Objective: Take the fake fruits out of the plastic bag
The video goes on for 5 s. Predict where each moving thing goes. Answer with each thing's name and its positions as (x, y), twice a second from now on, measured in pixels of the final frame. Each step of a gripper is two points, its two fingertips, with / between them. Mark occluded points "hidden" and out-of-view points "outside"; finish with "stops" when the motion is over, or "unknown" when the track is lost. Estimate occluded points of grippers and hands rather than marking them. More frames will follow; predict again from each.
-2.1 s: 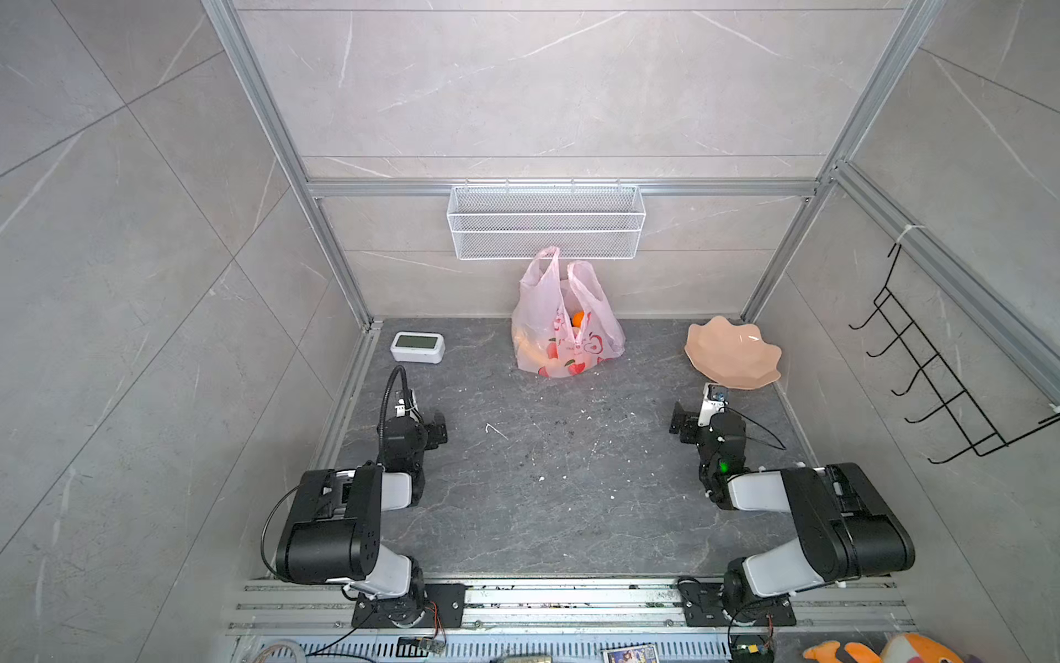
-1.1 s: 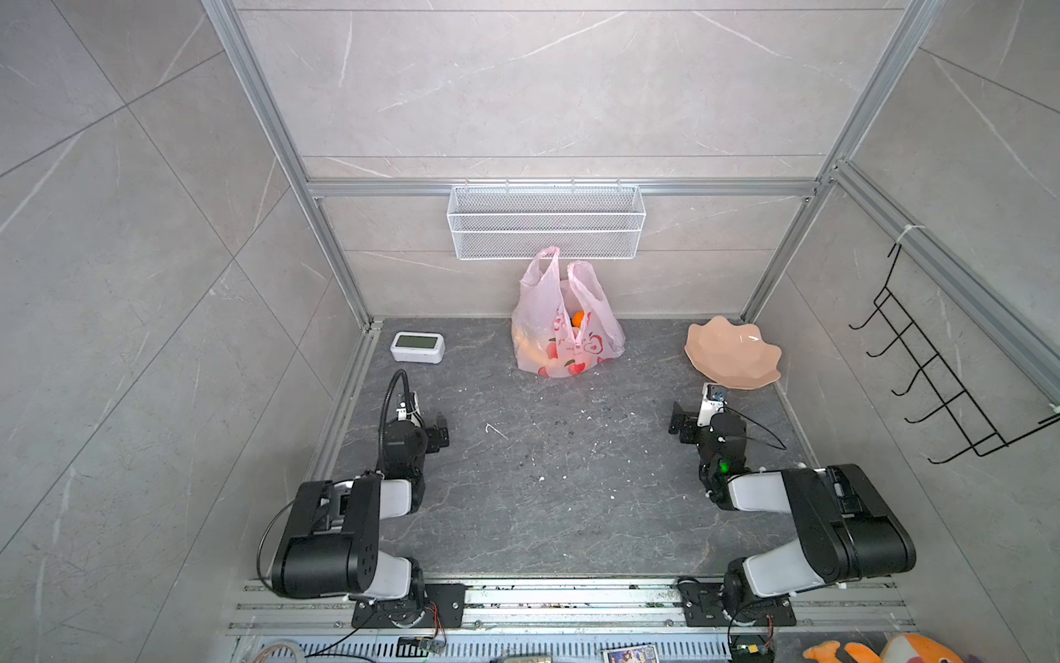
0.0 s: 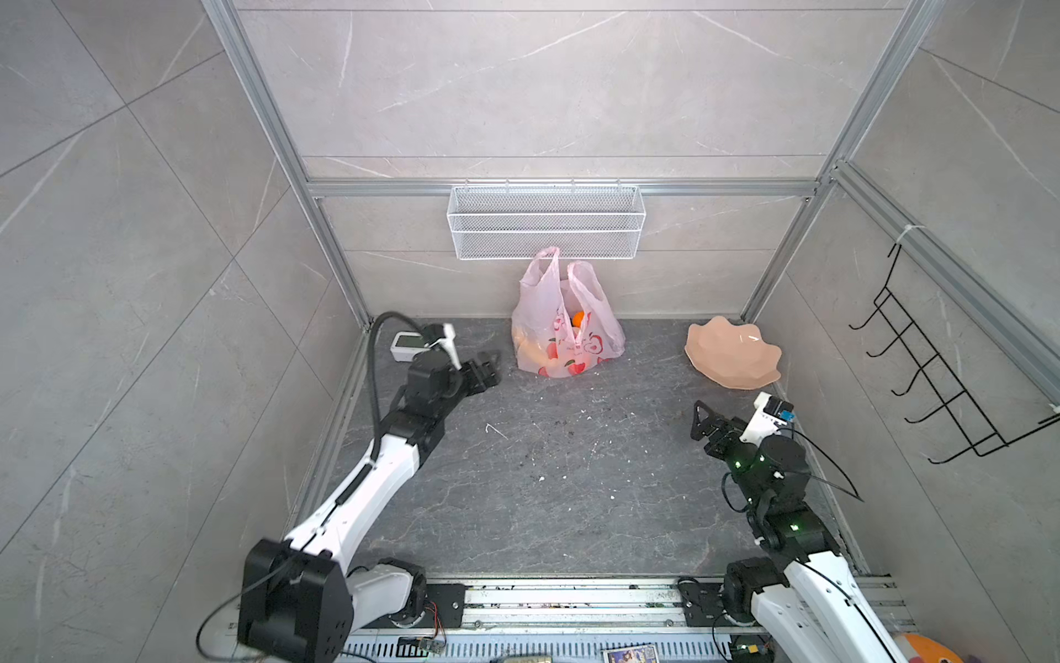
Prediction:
pink plastic bag of fake fruits: (565, 323) (565, 323) (564, 329) (558, 340) (553, 352) (542, 368) (529, 387) (521, 394) (563, 405) (560, 433) (558, 436)
left gripper: (499, 353)/(485, 353) (581, 305)/(571, 302) (568, 300)/(556, 299) (549, 329)/(540, 326) (530, 357)/(524, 353) (509, 389)/(504, 386) (493, 410)/(488, 407) (478, 422)/(473, 419) (499, 395)/(494, 391) (494, 431)/(489, 427) (495, 432)/(490, 423)
right gripper: (694, 404)/(704, 403) (692, 409)/(701, 406) (683, 409)/(690, 405) (664, 408)/(672, 403) (646, 408)/(653, 402) (585, 384)/(589, 372) (542, 355)/(547, 342) (560, 351)/(563, 344) (639, 379)/(642, 374) (638, 431)/(641, 426) (637, 434)/(640, 430)

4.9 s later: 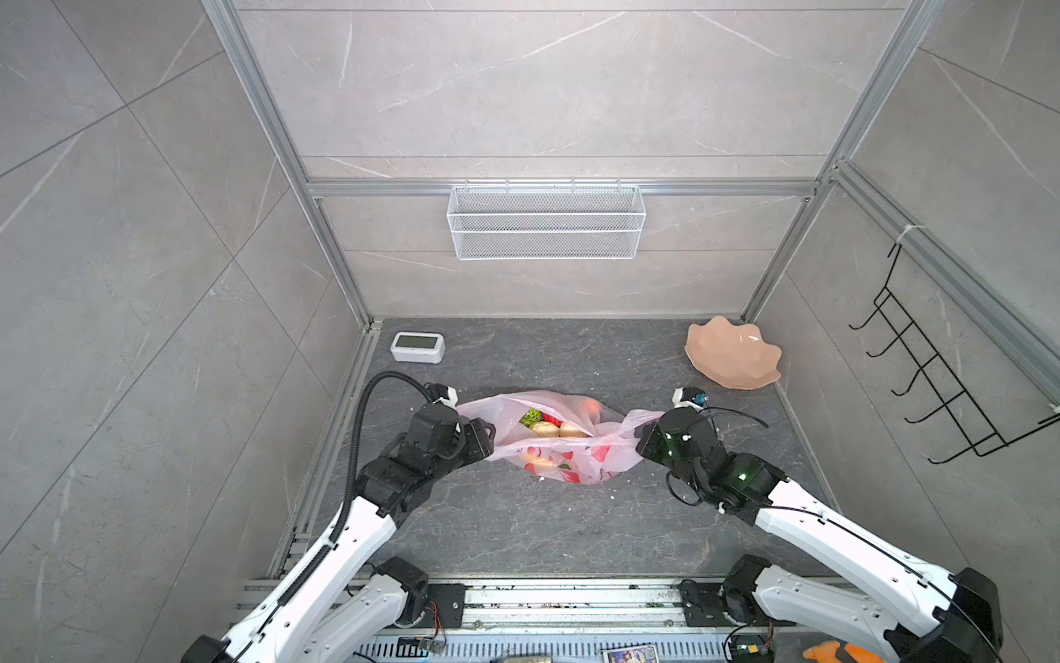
left gripper: (495, 431)/(490, 424) (492, 441)/(490, 418) (551, 431)/(545, 414) (551, 421)/(540, 413) (532, 424)/(525, 418) (516, 420)/(510, 415) (520, 414)/(515, 409) (527, 418)/(522, 413) (530, 421)/(525, 416) (530, 425)/(525, 420) (504, 430)/(500, 425)
right gripper: (638, 434)/(641, 429) (631, 436)/(634, 431) (631, 435)/(634, 430) (633, 435)/(636, 430) (634, 438)/(638, 433) (641, 437)/(645, 432) (633, 433)/(638, 423) (643, 431)/(651, 411) (580, 429)/(573, 404) (569, 411)/(562, 399) (627, 410)/(626, 402)

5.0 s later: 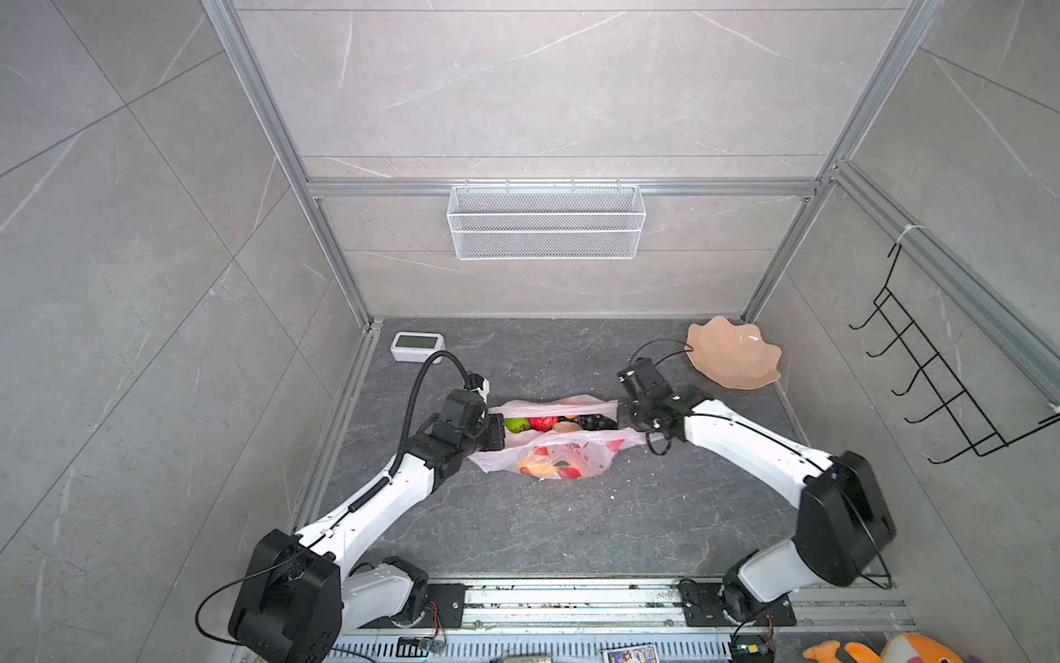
left gripper: (504, 431)/(500, 426) (509, 411)/(504, 406) (530, 413)/(526, 400) (542, 426)/(535, 410) (533, 438)/(527, 427) (502, 441)/(497, 435) (498, 445)/(493, 440) (508, 447)/(503, 442) (514, 448)/(509, 443) (496, 448)/(491, 443) (506, 441)/(503, 433)
right gripper: (628, 411)/(626, 403) (620, 401)/(622, 395) (615, 403)/(619, 398) (616, 406)/(619, 401) (615, 409)/(618, 404) (628, 402)/(631, 397) (619, 391)/(624, 386) (608, 395)/(613, 383) (605, 408)/(608, 387) (631, 434)/(634, 420) (622, 429)/(625, 421)

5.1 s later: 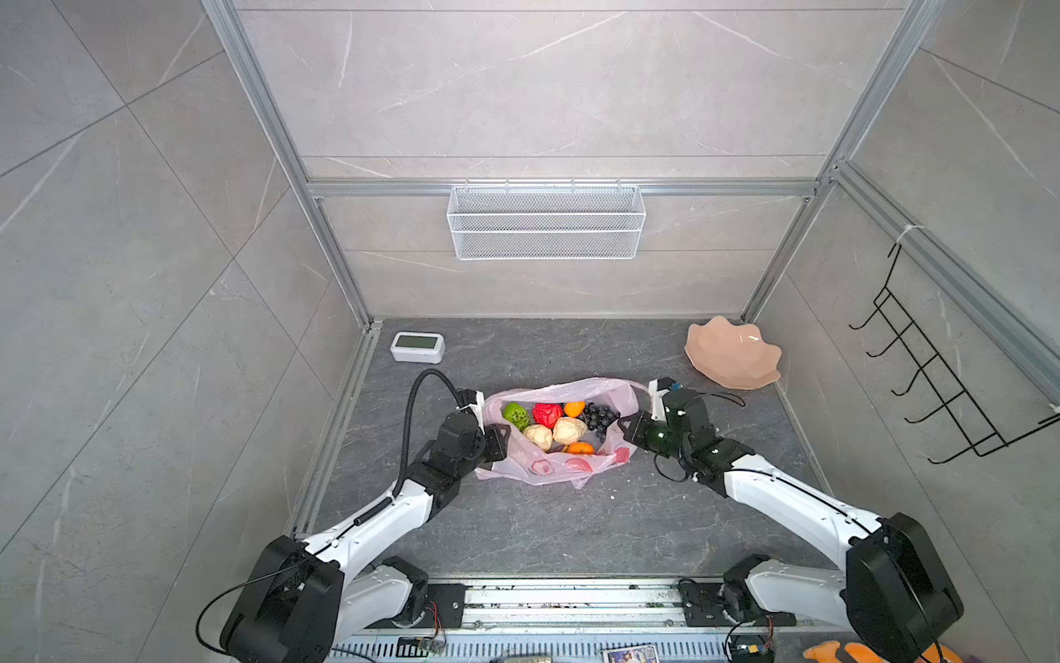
left gripper: (508, 439)/(505, 431) (524, 444)/(517, 428) (540, 435)/(530, 423) (540, 438)/(531, 423) (537, 438)/(528, 426) (506, 450)/(501, 442) (514, 435)/(509, 431) (515, 433)/(510, 428) (507, 434)/(502, 429) stops
right gripper: (619, 428)/(623, 421) (613, 431)/(617, 425) (606, 433)/(609, 426) (605, 434)/(608, 428) (606, 436)/(609, 429) (630, 418)/(633, 412) (612, 427)/(617, 421) (629, 424)/(633, 417) (615, 422)/(623, 410) (585, 430)/(584, 414) (557, 414)/(550, 402)

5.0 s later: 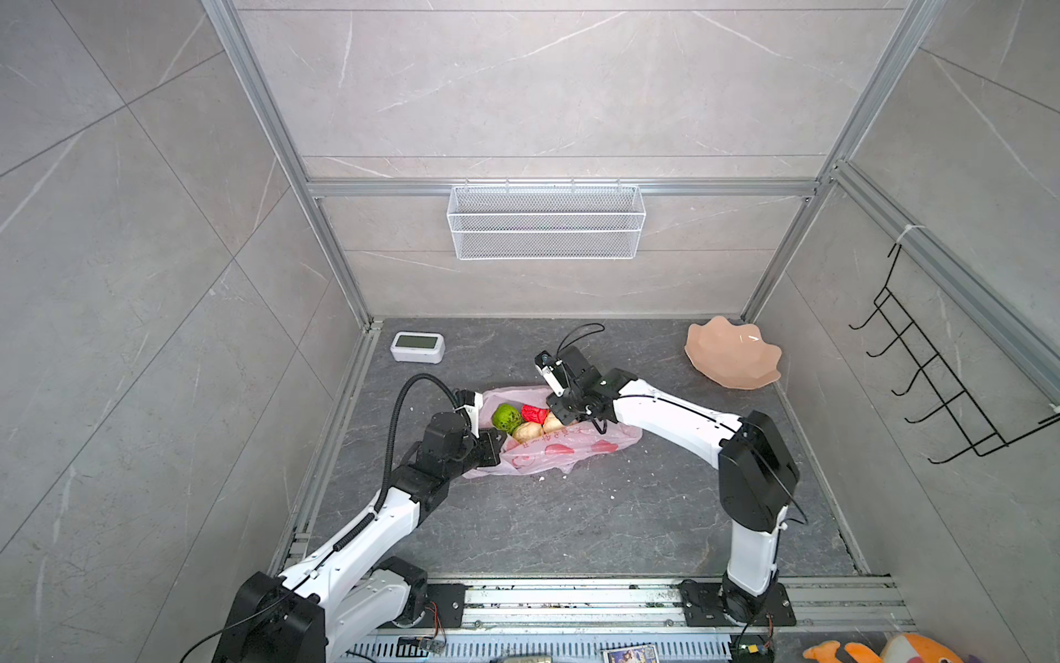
pink plastic bag of fake fruits: (550, 431) (555, 419) (552, 421) (545, 422) (542, 430) (544, 430) (546, 430) (545, 435) (538, 430) (527, 422) (517, 419)
left gripper: (507, 436)/(502, 431) (508, 446)/(504, 441) (505, 443)/(500, 438) (500, 436)/(495, 431) (486, 436)/(480, 430) (490, 437)/(484, 431) (501, 437)/(496, 432) (503, 441)/(498, 436) (499, 438)/(494, 433) (491, 435)/(486, 430) (482, 436)/(477, 431)
right gripper: (555, 413)/(548, 401) (553, 363)/(550, 356) (556, 385)/(552, 371) (592, 413)/(591, 395) (613, 423)/(615, 415) (614, 413)/(620, 405) (606, 406)/(612, 397) (597, 418)/(597, 407) (588, 418)/(587, 408) (577, 413)/(578, 404) (563, 413)/(565, 404)

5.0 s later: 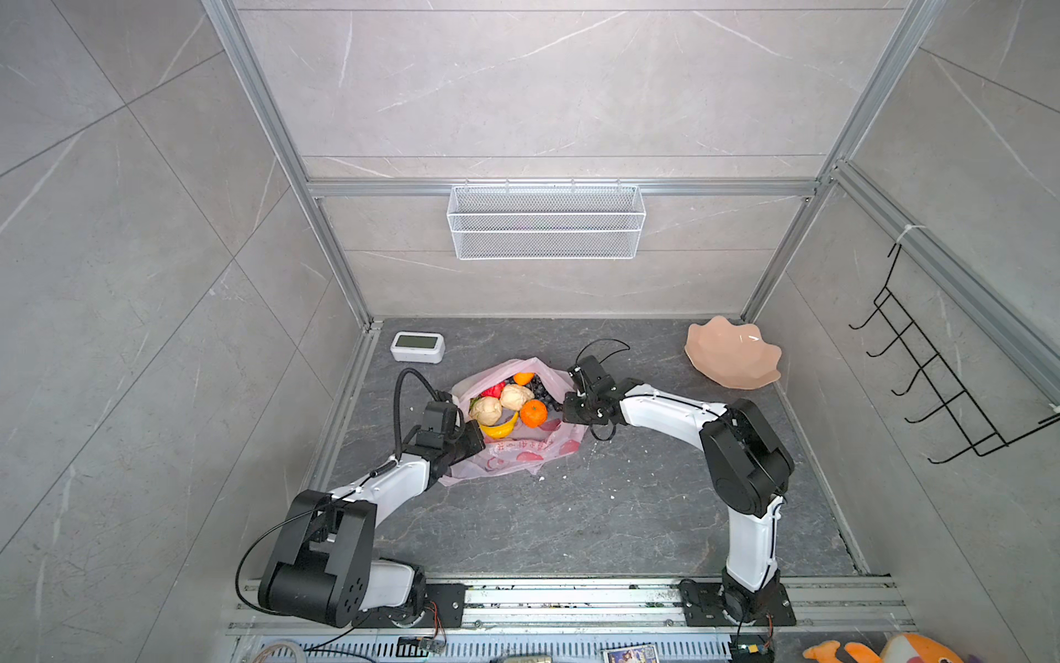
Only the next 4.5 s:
peach scalloped bowl: (732, 353) (732, 353) (732, 353) (732, 353) (732, 353) (732, 353) (732, 353) (714, 359) (680, 399) (663, 450)
right gripper: (563, 413)/(565, 404) (562, 406)/(563, 397) (593, 392)/(598, 380) (683, 375)/(690, 360) (719, 384)/(717, 373) (729, 388)/(725, 376) (729, 385)/(725, 376) (722, 391)/(720, 383) (701, 434)/(703, 426) (693, 486)/(698, 477)

